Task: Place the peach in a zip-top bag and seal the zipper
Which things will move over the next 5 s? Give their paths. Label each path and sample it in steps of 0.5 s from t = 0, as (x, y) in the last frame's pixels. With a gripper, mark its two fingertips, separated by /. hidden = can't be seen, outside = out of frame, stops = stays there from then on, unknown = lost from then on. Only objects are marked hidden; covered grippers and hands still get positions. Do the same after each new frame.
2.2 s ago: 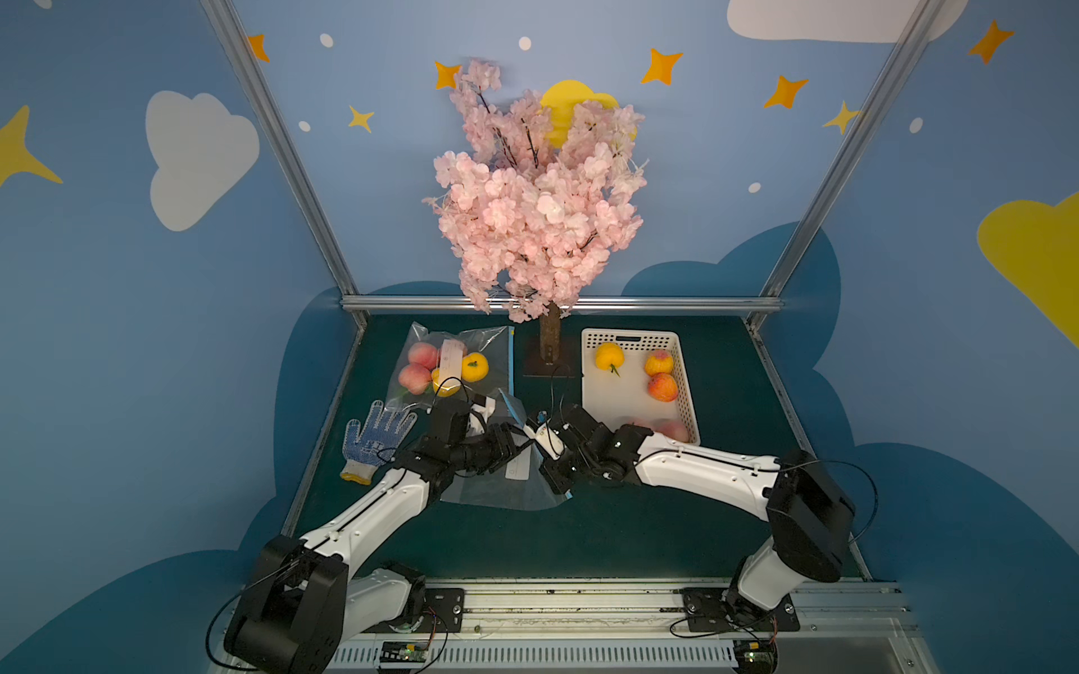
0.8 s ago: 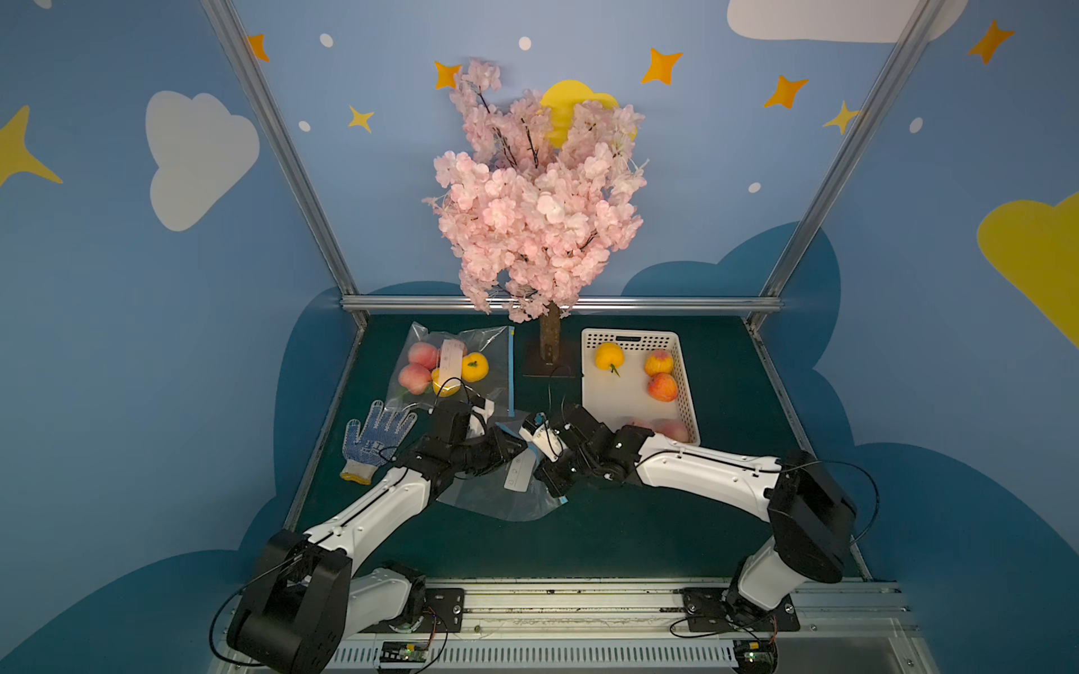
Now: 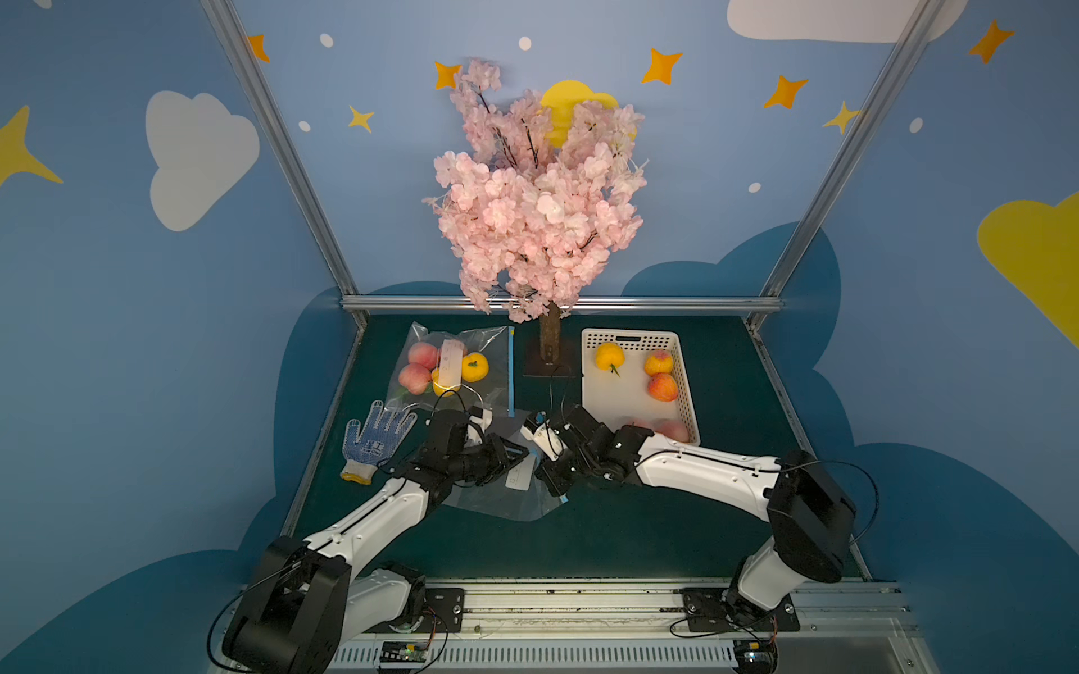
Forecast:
left gripper: (528, 448)/(524, 457) (531, 446)/(528, 453) (530, 448)/(527, 455) (528, 451)/(525, 457) (525, 451)/(522, 458) (526, 442)/(524, 449) (529, 430)/(529, 435) stops
right gripper: (538, 472)/(543, 479) (538, 472)/(543, 479) (538, 473)/(543, 480) (537, 479)/(542, 485) (537, 485)/(542, 492) (538, 481)/(544, 489) (536, 447)/(545, 460) (528, 442)/(538, 459) (528, 442)/(537, 460) (536, 439)/(543, 454) (542, 435)/(545, 444)

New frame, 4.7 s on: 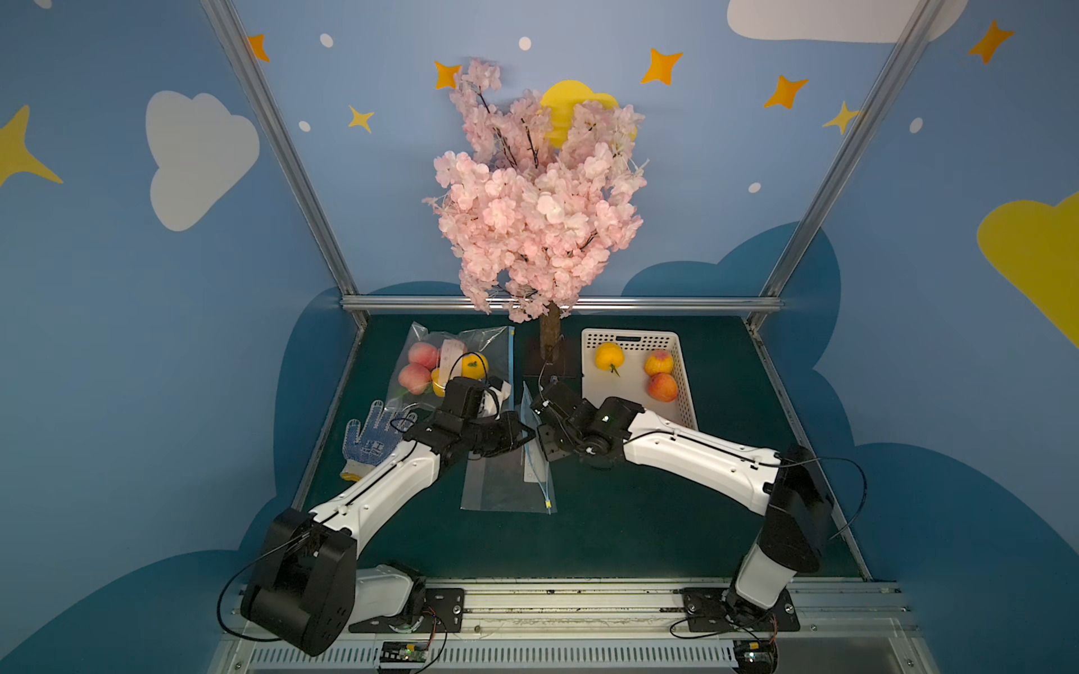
clear zip-top bag: (509, 453) (524, 452) (546, 438) (533, 416) (513, 423) (504, 440) (507, 445) stops
pink peach: hidden hidden hidden hidden (641, 431) (641, 431) (641, 431) (641, 431) (642, 433) (629, 409) (607, 411)
left gripper: (534, 431)/(534, 436) (529, 435)/(529, 438) (545, 450)/(543, 455) (522, 422)/(521, 427) (516, 417)/(516, 422) (533, 431)/(532, 436) (547, 436)/(545, 441) stops
right gripper: (539, 436)/(545, 448) (543, 435)/(545, 441) (539, 431)/(541, 438) (562, 411)/(563, 418) (565, 409)/(566, 416) (561, 413)/(565, 423) (589, 398)/(594, 417) (617, 409)/(624, 430) (625, 423)/(631, 441) (624, 401)/(620, 415) (602, 402)/(599, 416)

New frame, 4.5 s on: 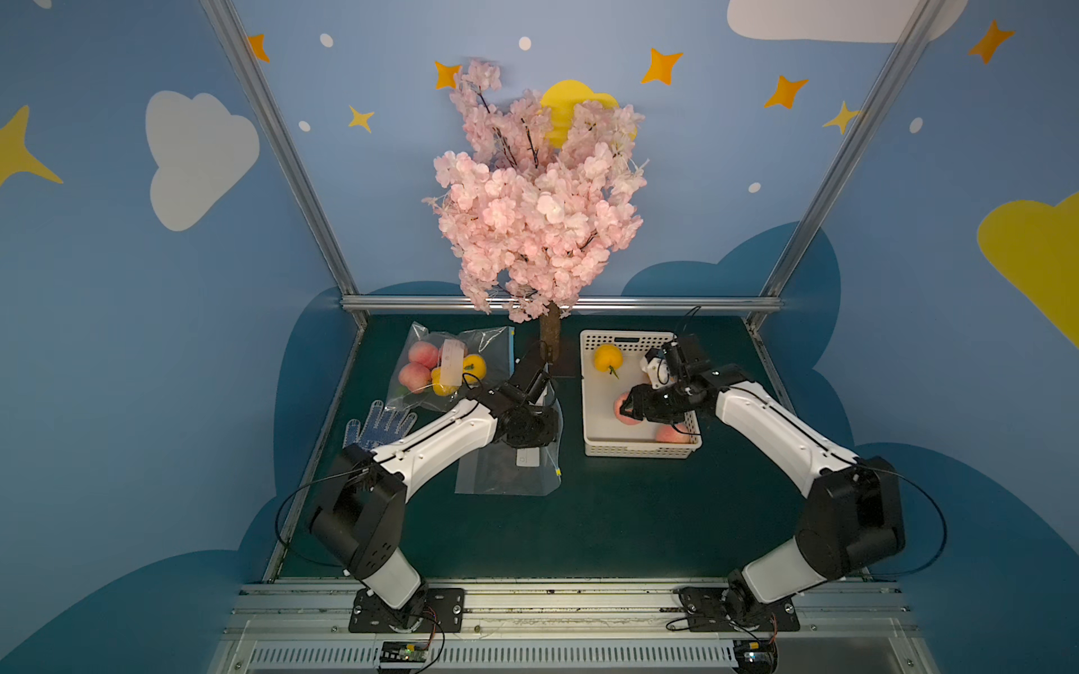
clear zip-top bag: (511, 443) (511, 447) (512, 451) (512, 453) (509, 460) (504, 469) (501, 462) (501, 462) (502, 461) (504, 457) (510, 450)
pink peach: (629, 409) (607, 411) (586, 412) (572, 416) (567, 421) (561, 420) (558, 419) (559, 417) (561, 406) stops
left gripper: (553, 436)/(551, 441) (554, 436)/(553, 441) (556, 435)/(554, 440) (556, 433)/(554, 438) (553, 437)/(551, 442) (549, 447)/(545, 452) (544, 449)/(541, 454) (543, 446)/(540, 451) (543, 447)/(539, 452) (537, 444)/(533, 449) (533, 439)/(530, 444)
right gripper: (624, 401)/(620, 415) (602, 402)/(599, 416) (581, 402)/(578, 418) (567, 406)/(565, 423) (563, 410)/(564, 427) (558, 406)/(559, 422) (555, 402)/(553, 418) (555, 402)/(553, 419) (558, 392)/(553, 408) stops

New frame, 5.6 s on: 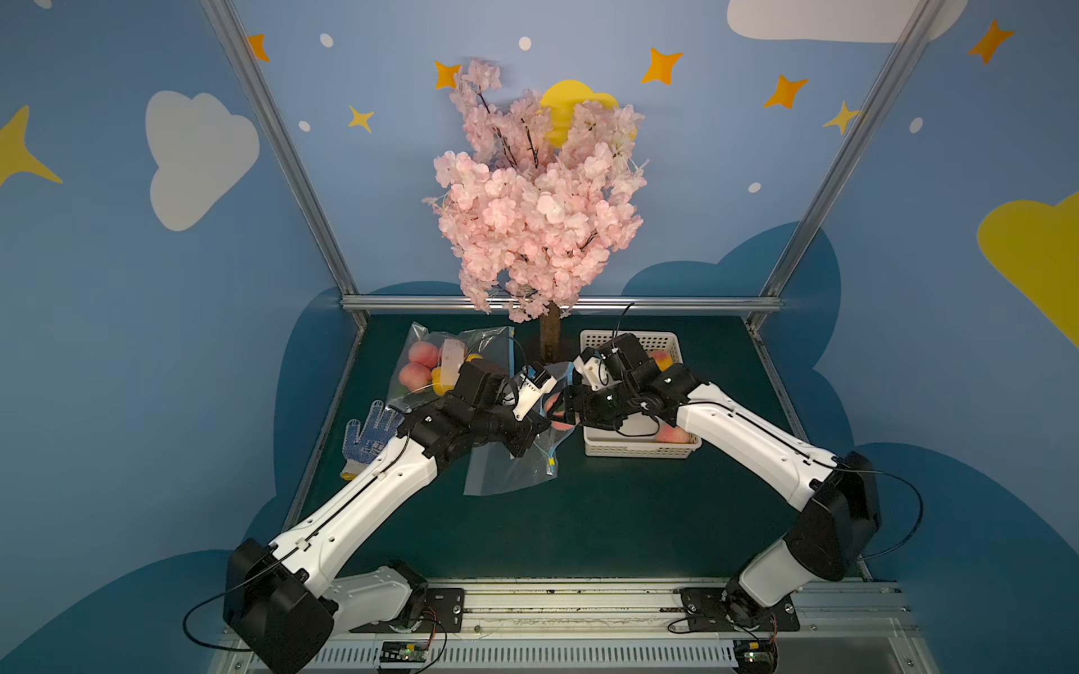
pink peach: (560, 413) (555, 411) (551, 406) (546, 404) (531, 425) (522, 426) (513, 427) (506, 428) stops
yellow peach: hidden hidden (609, 357) (609, 357) hidden hidden hidden (608, 358) (607, 359) (603, 359) (585, 366)
left gripper: (534, 443)/(531, 448) (529, 445)/(526, 450) (530, 440)/(527, 445) (532, 432)/(528, 437) (529, 429)/(526, 434) (537, 423)/(534, 428) (545, 417)/(543, 422) stops
right gripper: (553, 399)/(550, 416) (558, 398)/(555, 413) (572, 397)/(571, 415) (571, 405)/(570, 422) (579, 400)/(580, 414) (589, 385)/(590, 401) (600, 371)/(601, 388) (607, 356)/(607, 374) (602, 346)/(601, 362) (600, 347)/(596, 362) (588, 352)/(584, 369)

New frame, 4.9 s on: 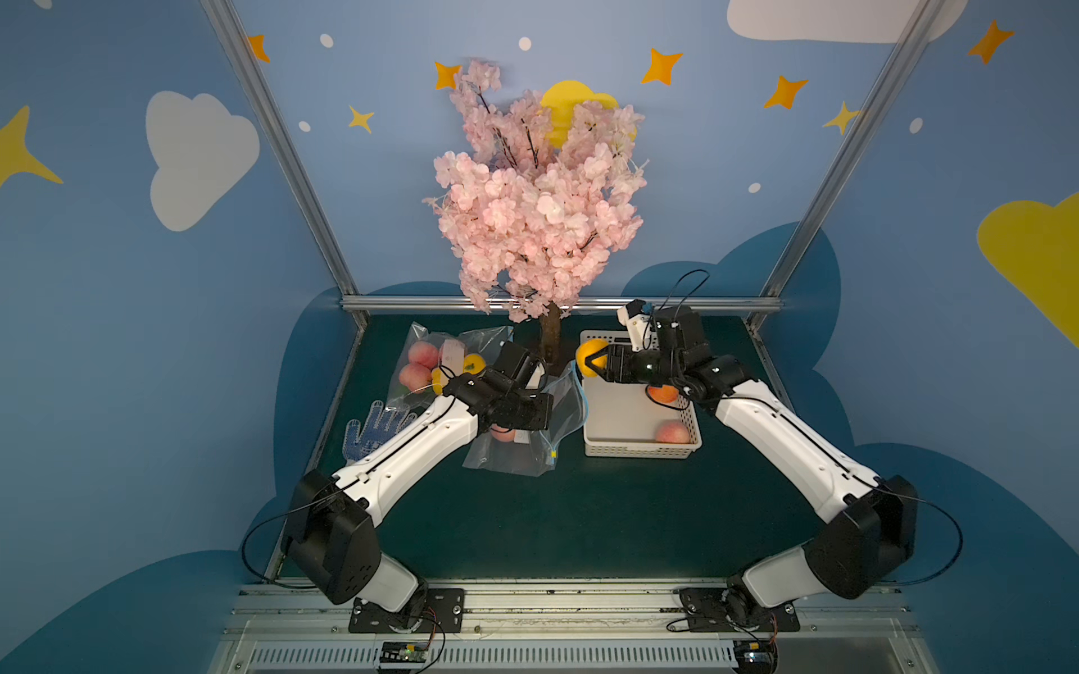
yellow peach: (593, 359) (549, 396) (522, 418) stops
pink peach with green leaf: (671, 433) (671, 433) (671, 433) (671, 433) (670, 433) (665, 428) (651, 409) (561, 394) (543, 409) stops
right gripper: (592, 349)/(587, 366) (573, 364)/(572, 381) (593, 377)/(596, 396) (641, 398)/(643, 417) (642, 410)/(647, 429) (648, 416)/(651, 436) (644, 399)/(642, 418) (566, 388)/(560, 406) (568, 391)/(577, 411) (634, 374)/(637, 394) (639, 379)/(647, 397)

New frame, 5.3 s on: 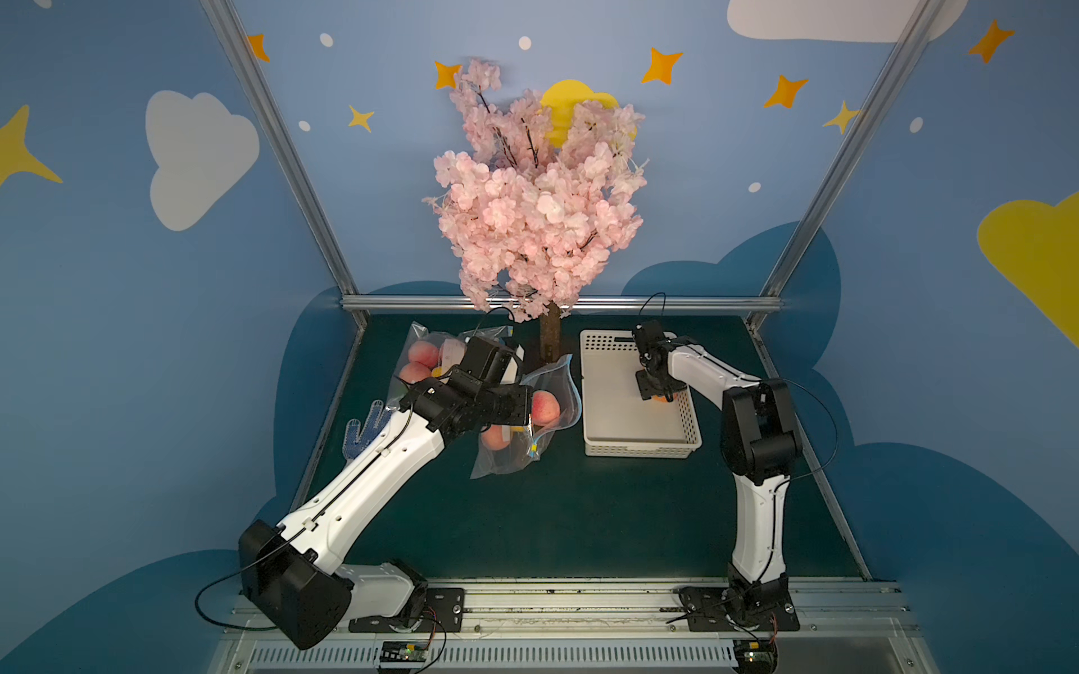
red-orange peach: (661, 388) (635, 377) (590, 380) (533, 420) (512, 457) (516, 454) stops
yellow-orange peach: hidden hidden hidden hidden hidden hidden (658, 366) (659, 366) (629, 368) (577, 385) (561, 398)
right gripper: (642, 382)/(652, 399) (625, 368)/(625, 384) (588, 369)/(581, 385) (555, 379)/(554, 398) (580, 371)/(591, 390) (608, 368)/(626, 382) (632, 366)/(655, 375) (641, 366)/(661, 374) (624, 361)/(635, 371) (581, 372)/(575, 386) (565, 384)/(558, 399)

